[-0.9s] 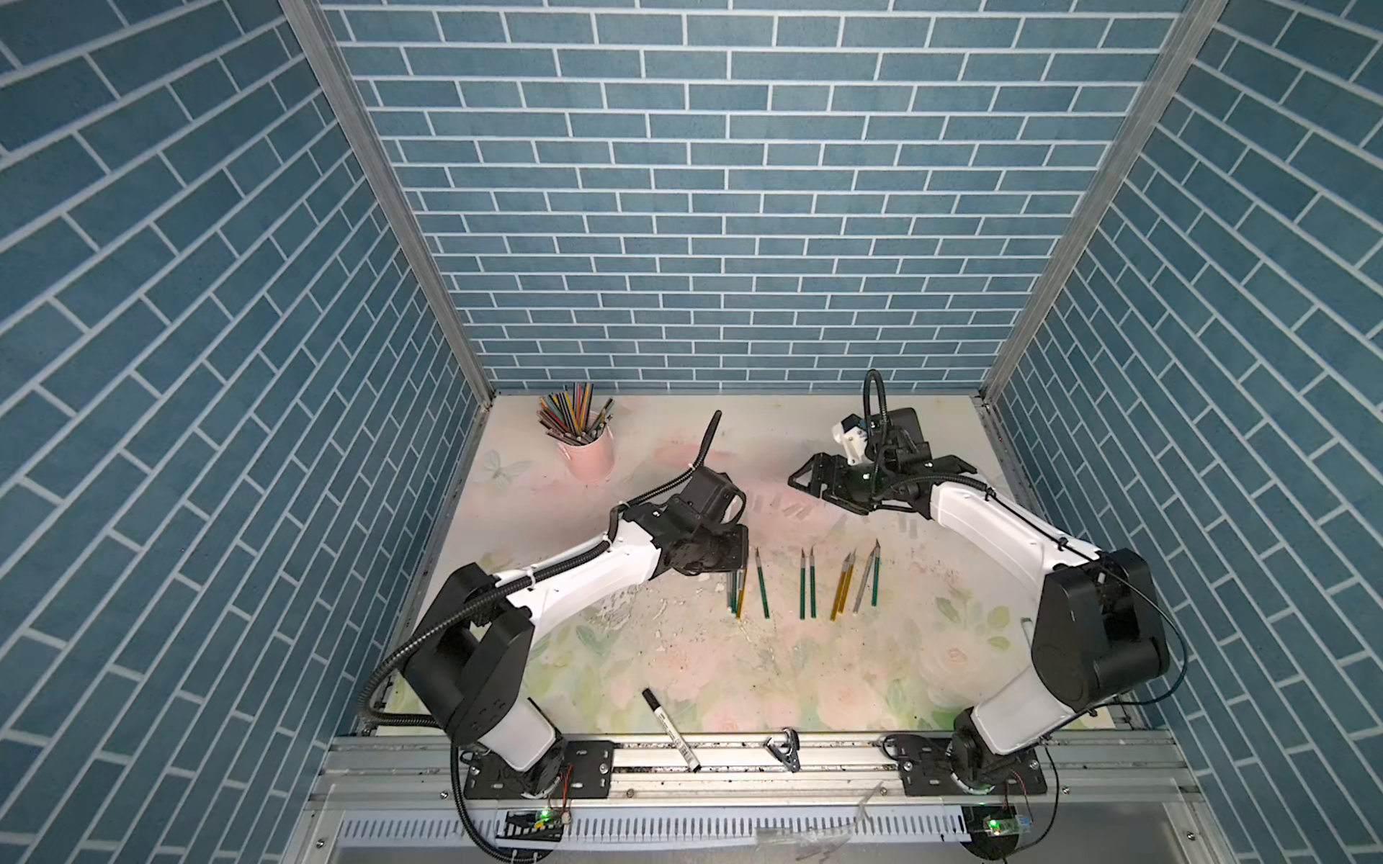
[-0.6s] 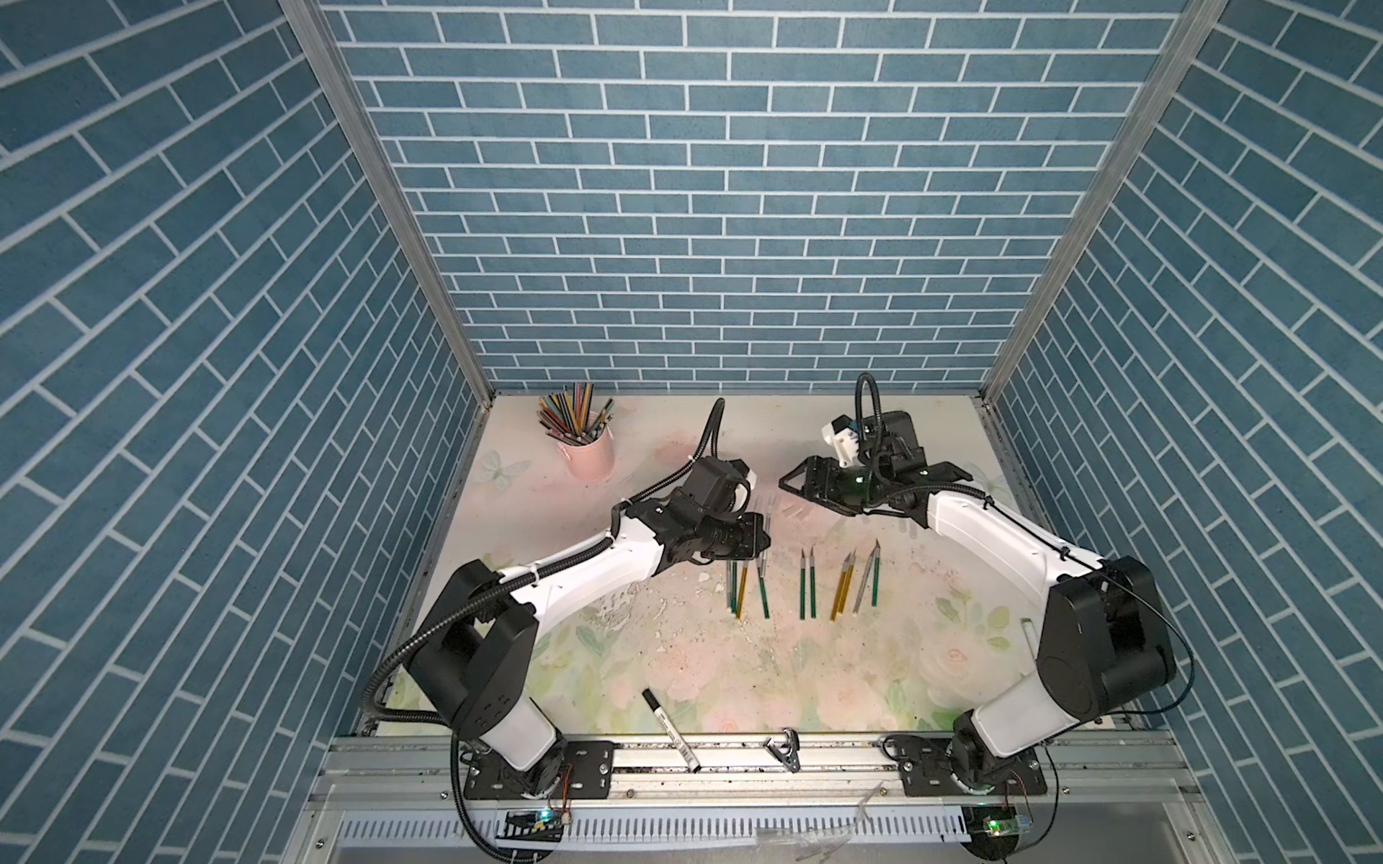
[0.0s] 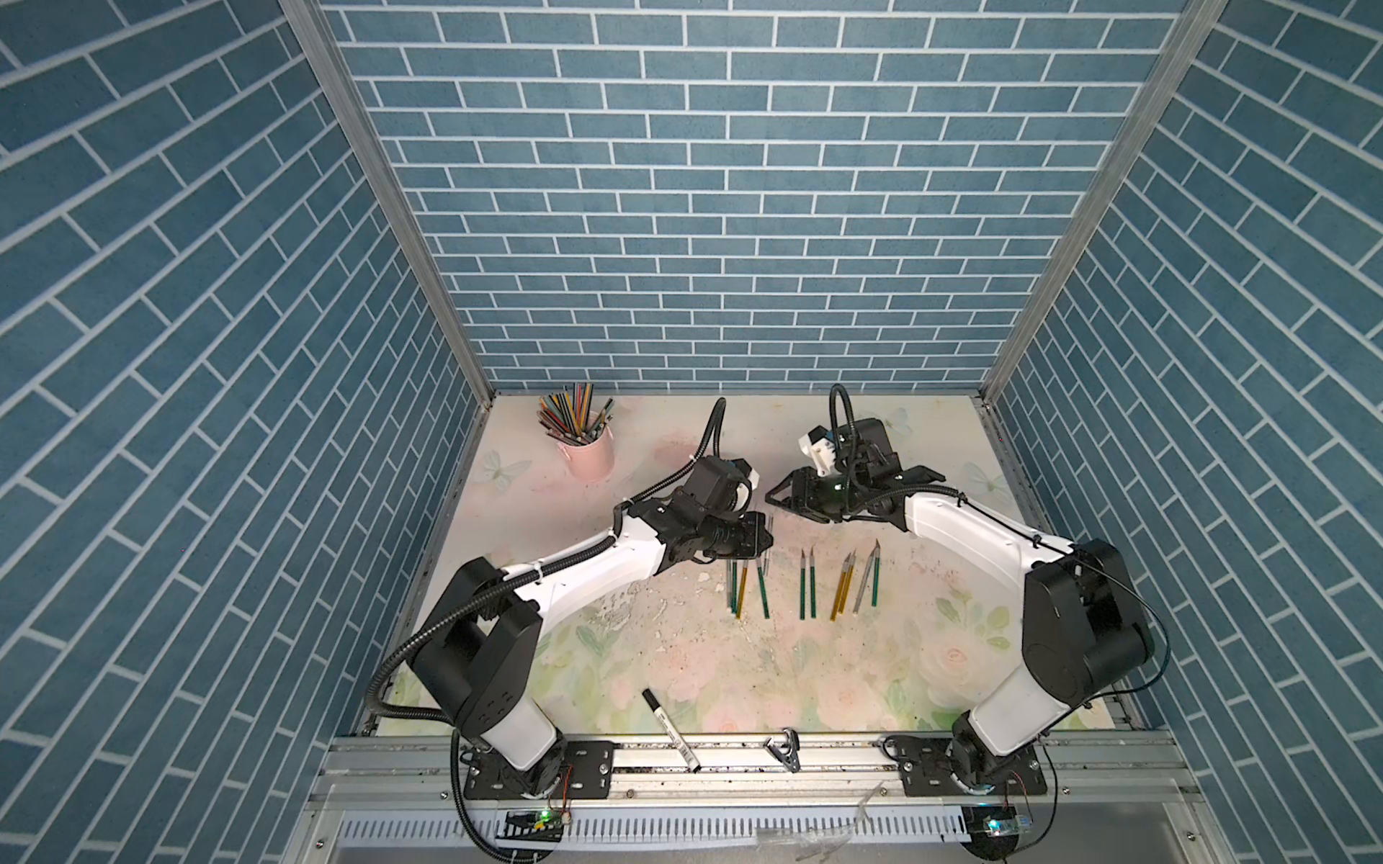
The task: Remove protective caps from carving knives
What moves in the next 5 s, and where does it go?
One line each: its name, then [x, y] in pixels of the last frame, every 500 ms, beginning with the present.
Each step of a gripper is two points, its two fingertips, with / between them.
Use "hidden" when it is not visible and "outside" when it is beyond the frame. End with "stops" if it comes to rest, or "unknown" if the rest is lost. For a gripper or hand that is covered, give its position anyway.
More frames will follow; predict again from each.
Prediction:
silver carving knife: [765, 540] [765, 540] [761, 540] [717, 549] [674, 558] [661, 563] [655, 567] [662, 569] [679, 572] [695, 574] [701, 575]
clear protective cap: [765, 508] [765, 508] [761, 503] [750, 486] [739, 468] [731, 476] [725, 491] [727, 491] [737, 482] [746, 473] [790, 487]
left gripper: [769, 544]/[765, 536] [769, 544]/[765, 536] [765, 544]/[761, 536] [721, 554]/[716, 545] [677, 564]/[672, 555] [664, 568]/[659, 560] [659, 571]/[653, 563] [667, 575]/[660, 567] [683, 579]/[675, 574] [699, 582]/[691, 580] [706, 585]/[697, 583]
right gripper: [765, 501]/[769, 495] [765, 503]/[767, 497] [761, 501]/[763, 495] [749, 485]/[751, 479] [737, 470]/[739, 463] [729, 478]/[731, 472] [722, 493]/[725, 487] [726, 494]/[727, 487] [736, 485]/[735, 478] [746, 477]/[744, 468] [786, 489]/[782, 478]

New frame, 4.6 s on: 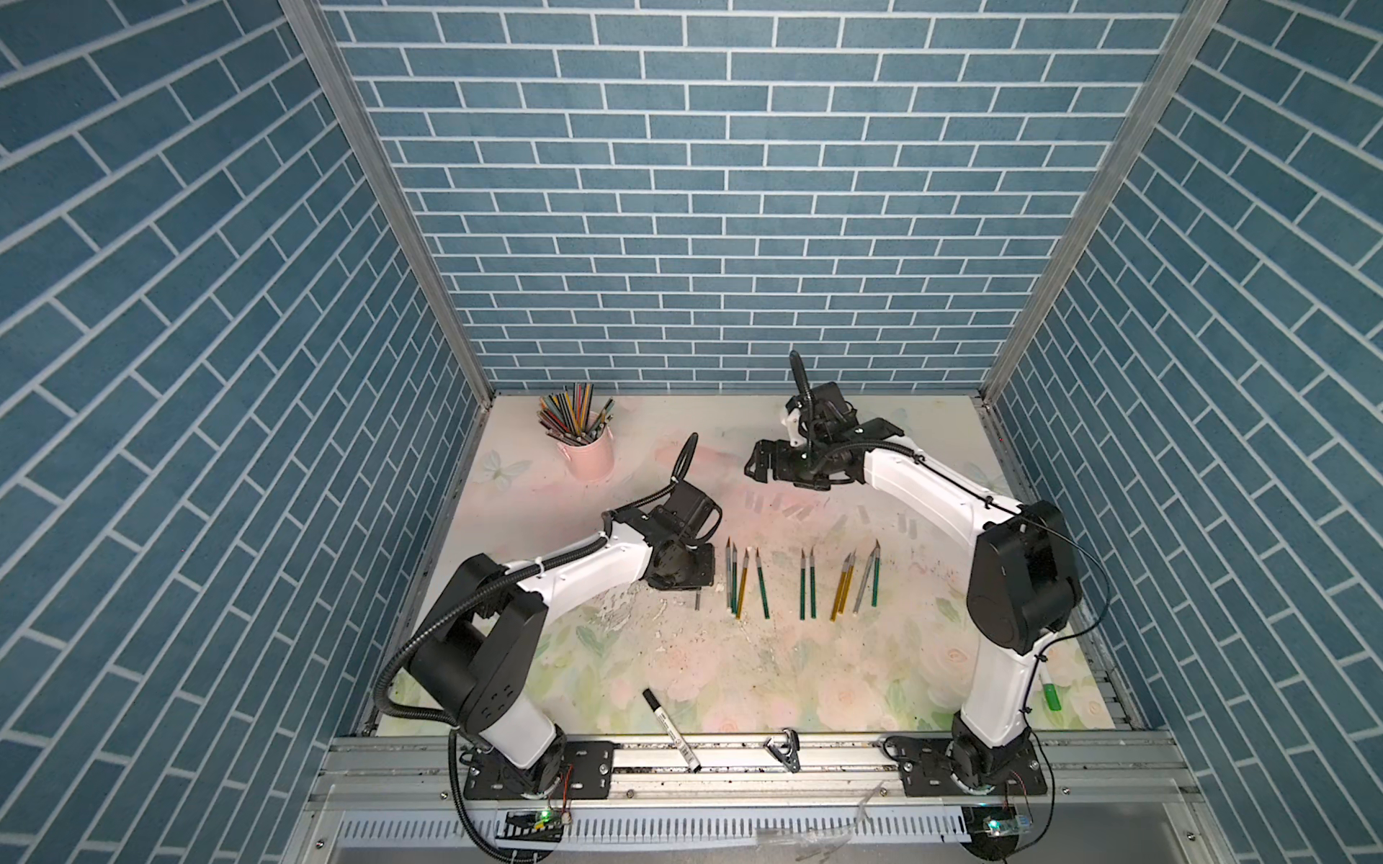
clear protective cap: [748, 471] [801, 491] [854, 510] [864, 514] stops
left gripper: [702, 583]/[694, 581] [707, 585]/[698, 584] [712, 587]/[702, 587] [716, 588]/[702, 588] [732, 572]/[726, 554] [710, 536]/[710, 502] [649, 531]/[649, 496] [595, 549]/[594, 514] stops
right gripper: [748, 475]/[746, 467] [796, 492]/[791, 481] [844, 509]/[836, 496] [861, 515]/[851, 502] [872, 514]/[861, 499] [899, 512]/[895, 493] [921, 519]/[924, 495] [929, 530]/[937, 502] [927, 534]/[936, 505] [920, 541]/[926, 510] [918, 542]/[925, 510]

